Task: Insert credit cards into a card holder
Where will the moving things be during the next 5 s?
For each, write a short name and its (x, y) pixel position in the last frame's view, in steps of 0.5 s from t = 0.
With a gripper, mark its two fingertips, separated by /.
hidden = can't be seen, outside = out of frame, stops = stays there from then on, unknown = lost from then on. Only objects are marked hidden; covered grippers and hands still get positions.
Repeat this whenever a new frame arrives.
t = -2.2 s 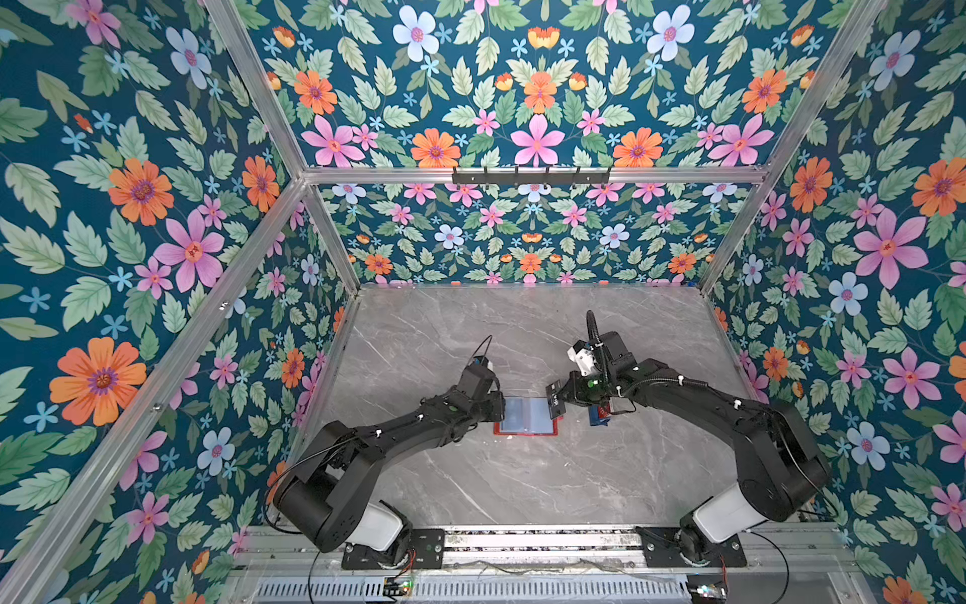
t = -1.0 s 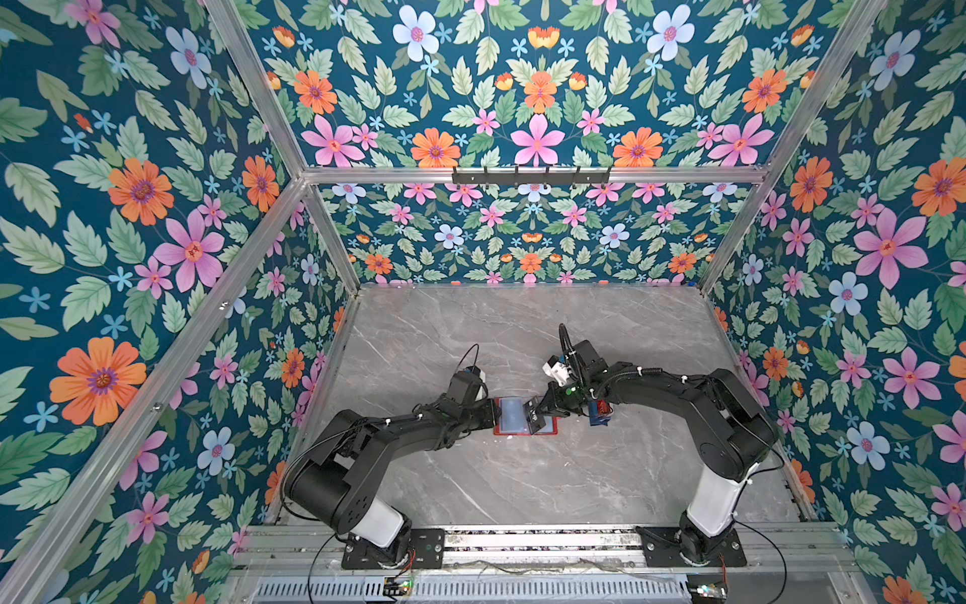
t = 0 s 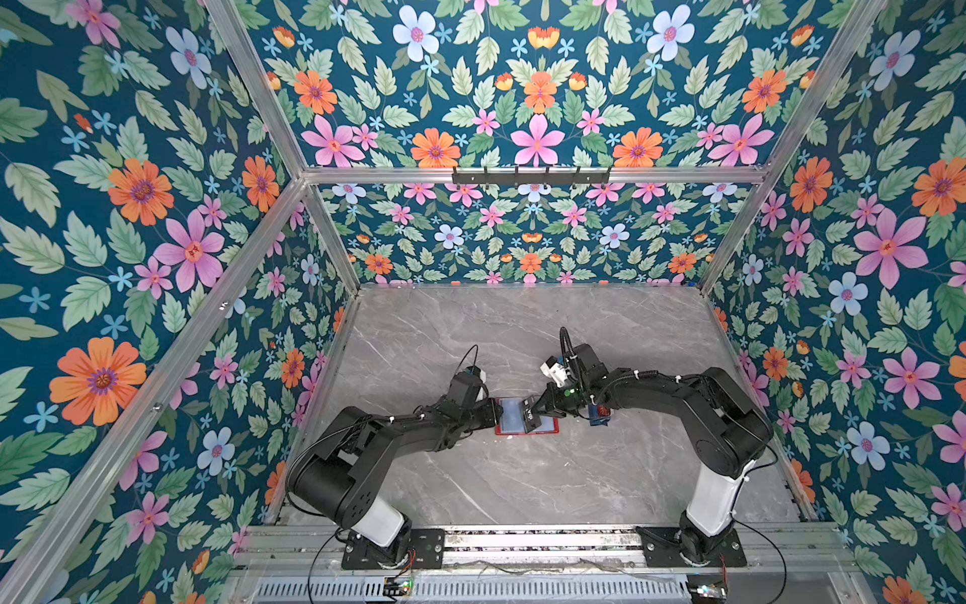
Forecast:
robot's right gripper: (532, 411)/(532, 411) (532, 409)/(533, 409) (531, 408)/(531, 409) (533, 410)/(534, 410) (532, 410)/(538, 413) (528, 408)/(544, 410) stops

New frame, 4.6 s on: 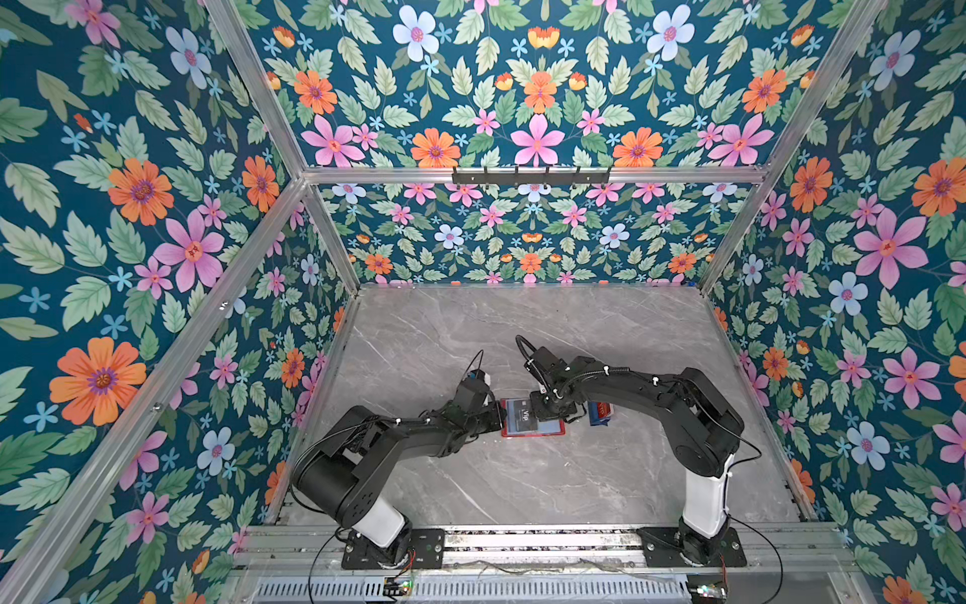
robot's right gripper: (538, 416)/(547, 415) (532, 418)/(547, 415) (540, 413)/(551, 411) (538, 415)/(539, 414) (533, 416)/(537, 415) (536, 415)/(542, 415) (550, 417)/(555, 417) (549, 417)/(554, 417) (549, 407)/(564, 407) (550, 406)/(566, 405) (563, 406)/(564, 406)

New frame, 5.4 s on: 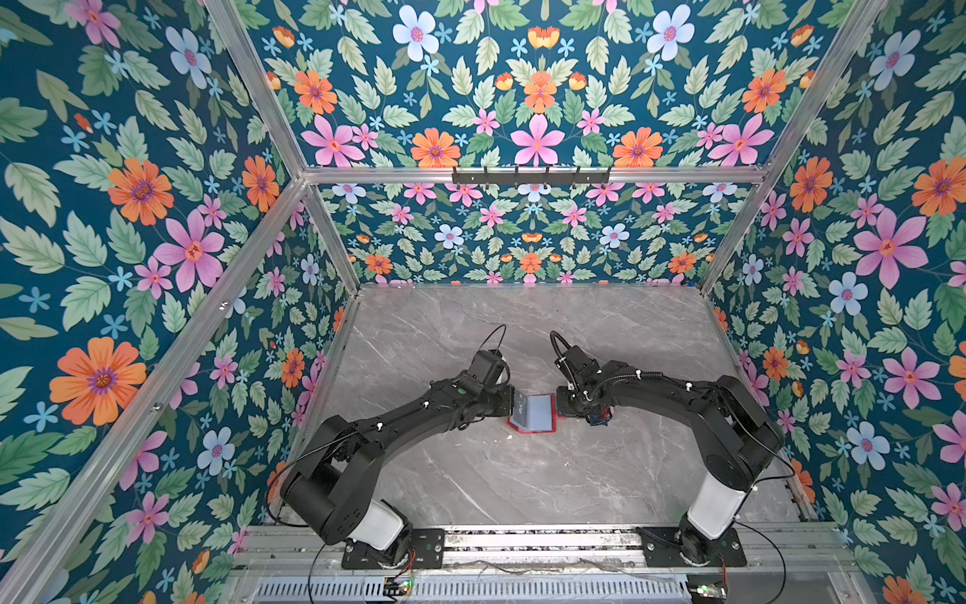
robot's left gripper: (510, 403)/(510, 403) (528, 404)/(534, 404) (538, 410)/(547, 410) (538, 413)/(543, 413) (535, 413)/(539, 413) (535, 413)/(539, 413) (535, 413)/(539, 413) (539, 403)/(544, 403) (541, 407)/(547, 407) stops
robot's right gripper: (565, 411)/(566, 411) (563, 410)/(564, 410) (564, 408)/(565, 408) (553, 406)/(554, 406) (541, 405)/(547, 406) (543, 394)/(556, 397) (558, 404)/(566, 406) (552, 407)/(561, 409) stops

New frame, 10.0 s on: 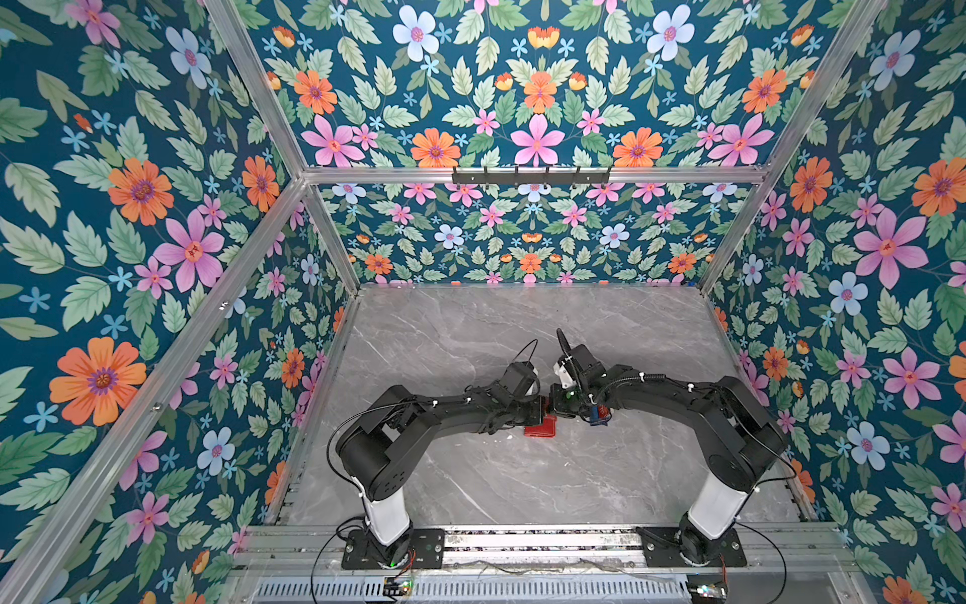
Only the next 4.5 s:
robot's left gripper: (542, 414)/(542, 414) (542, 414)/(542, 414) (534, 407)/(546, 408) (500, 372)/(525, 376) (435, 350)/(464, 352) (389, 353)/(417, 349) (362, 368)/(399, 357) (377, 371)/(413, 366) stops
robot's right gripper: (547, 410)/(548, 410) (545, 411)/(546, 411) (546, 408)/(558, 410) (564, 382)/(581, 382) (629, 347)/(651, 349) (677, 355)/(703, 363) (670, 366)/(696, 375) (663, 367)/(690, 374) (650, 373)/(678, 378) (648, 369)/(683, 374)

